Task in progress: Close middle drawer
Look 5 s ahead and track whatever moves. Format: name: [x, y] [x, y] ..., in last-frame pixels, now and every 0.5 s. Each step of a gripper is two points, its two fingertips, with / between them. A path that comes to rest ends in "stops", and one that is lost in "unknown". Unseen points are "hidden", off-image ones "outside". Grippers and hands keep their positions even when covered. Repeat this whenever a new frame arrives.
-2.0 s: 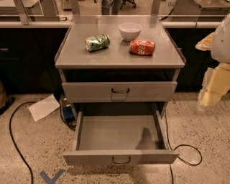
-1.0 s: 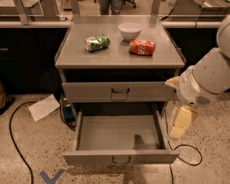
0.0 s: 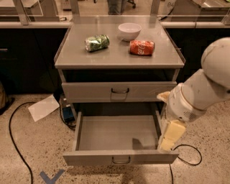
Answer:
robot gripper: [158, 97]/[162, 151] [152, 111]/[154, 162] [148, 117]/[150, 166] [146, 121]/[147, 170] [143, 132]/[143, 181] [139, 137]/[138, 183] [140, 144]/[139, 183] [142, 154]/[141, 183] [141, 162]/[140, 183] [138, 164]/[137, 183] [136, 160]/[135, 183]

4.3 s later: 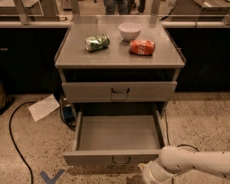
gray drawer with black handle: [119, 136] [119, 135] [119, 135] [119, 134] [119, 130] [119, 130] [119, 128] [119, 126] [118, 124] [118, 121] [118, 120]
robot gripper: [139, 165]/[138, 183] [136, 161]/[136, 183] [134, 157]/[134, 183] [134, 155]/[134, 183] [135, 147]/[134, 183] [135, 148]/[134, 183] [133, 147]/[133, 181] [132, 143]/[132, 177] [134, 139]/[133, 172] [135, 134]/[134, 168] [136, 132]/[135, 164]

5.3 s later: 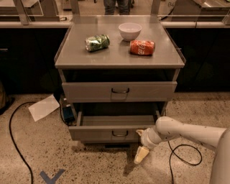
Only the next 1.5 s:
gray drawer with black handle: [118, 120] [118, 113] [118, 112] [118, 111]
robot gripper: [137, 131]/[136, 162] [143, 117]/[140, 147] [143, 116]/[140, 143] [143, 115]/[141, 140]

